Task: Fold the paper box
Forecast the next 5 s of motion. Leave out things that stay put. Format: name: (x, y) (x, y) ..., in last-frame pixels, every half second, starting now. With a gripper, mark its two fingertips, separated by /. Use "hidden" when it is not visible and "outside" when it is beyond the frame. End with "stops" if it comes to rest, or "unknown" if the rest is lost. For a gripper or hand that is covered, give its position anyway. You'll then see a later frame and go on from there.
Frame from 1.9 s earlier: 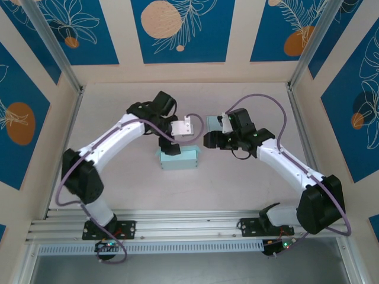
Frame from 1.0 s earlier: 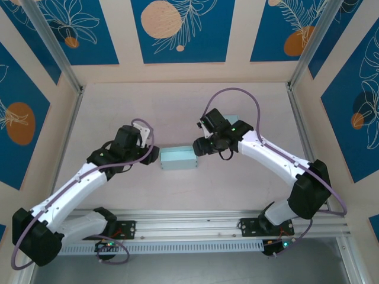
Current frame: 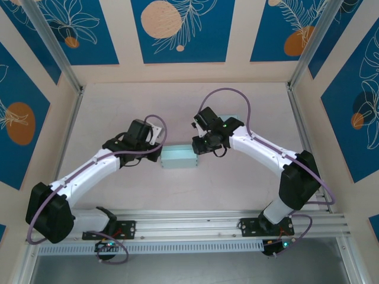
light blue paper box: (179, 157) (178, 157) (177, 157) (177, 158) (178, 156) (179, 154) (181, 151) (184, 149) stops
robot's left gripper: (159, 149)/(159, 149) (160, 148)/(160, 148) (159, 148)/(159, 148) (158, 148)/(158, 148) (156, 162)/(156, 162) (162, 149)/(162, 149) (166, 137)/(166, 137) (170, 133)/(170, 133) stops
robot's right gripper: (196, 149)/(200, 148) (196, 149)/(197, 149) (195, 150)/(195, 150) (194, 151)/(194, 151) (192, 163)/(192, 163) (192, 149)/(193, 149) (195, 127)/(196, 127) (203, 129)/(215, 130) (201, 140)/(214, 143) (196, 151)/(213, 144) (191, 155)/(201, 149)

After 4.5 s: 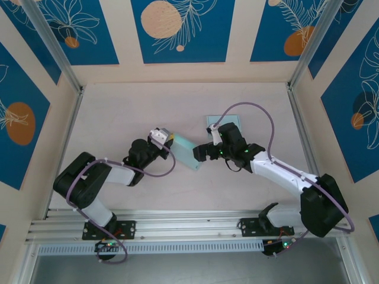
light blue paper box: (185, 151) (184, 150) (183, 149) (181, 148) stops
robot's left gripper: (173, 135)/(173, 135) (172, 134)/(172, 134) (160, 128)/(174, 137) (151, 114)/(170, 116) (155, 134)/(172, 134) (161, 136)/(171, 135) (151, 138)/(162, 130) (155, 139)/(163, 131) (157, 141)/(163, 134) stops
robot's right gripper: (196, 151)/(213, 144) (191, 155)/(202, 148) (190, 154)/(196, 149) (188, 154)/(194, 148) (188, 153)/(193, 147) stops

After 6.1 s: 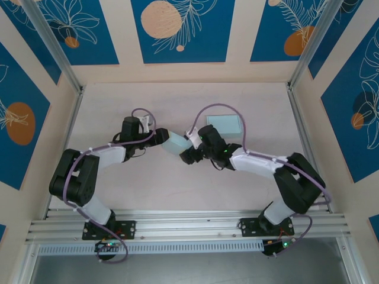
light blue paper box: (179, 145) (179, 146) (179, 146) (179, 145) (178, 145) (177, 149) (176, 146) (175, 142) (176, 135) (177, 130) (177, 130)
robot's left gripper: (161, 137)/(170, 135) (162, 137)/(170, 134) (162, 137)/(170, 134) (164, 135)/(168, 134) (162, 135)/(163, 135) (151, 159)/(157, 156) (149, 155)/(160, 151) (159, 146)/(166, 143) (158, 135)/(167, 131) (137, 135)/(153, 130) (115, 140)/(137, 142)
robot's right gripper: (183, 152)/(194, 142) (194, 133)/(208, 136) (192, 143)/(202, 148) (193, 146)/(196, 148) (193, 145)/(196, 146) (194, 156)/(199, 156) (188, 153)/(200, 156) (182, 137)/(192, 140) (184, 127)/(195, 130) (206, 120)/(224, 121) (248, 139)/(269, 142)

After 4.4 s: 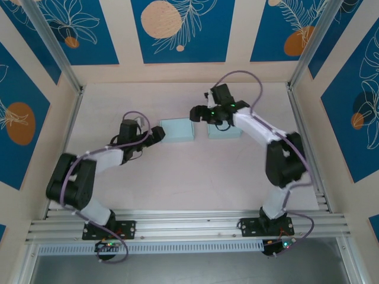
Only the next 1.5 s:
robot's left gripper: (148, 139)/(162, 132) (118, 140)/(139, 141) (116, 140)/(136, 143) (117, 134)/(137, 137)
robot's right gripper: (193, 117)/(207, 118) (239, 138)/(260, 140) (251, 136)/(272, 139) (245, 131)/(264, 132)

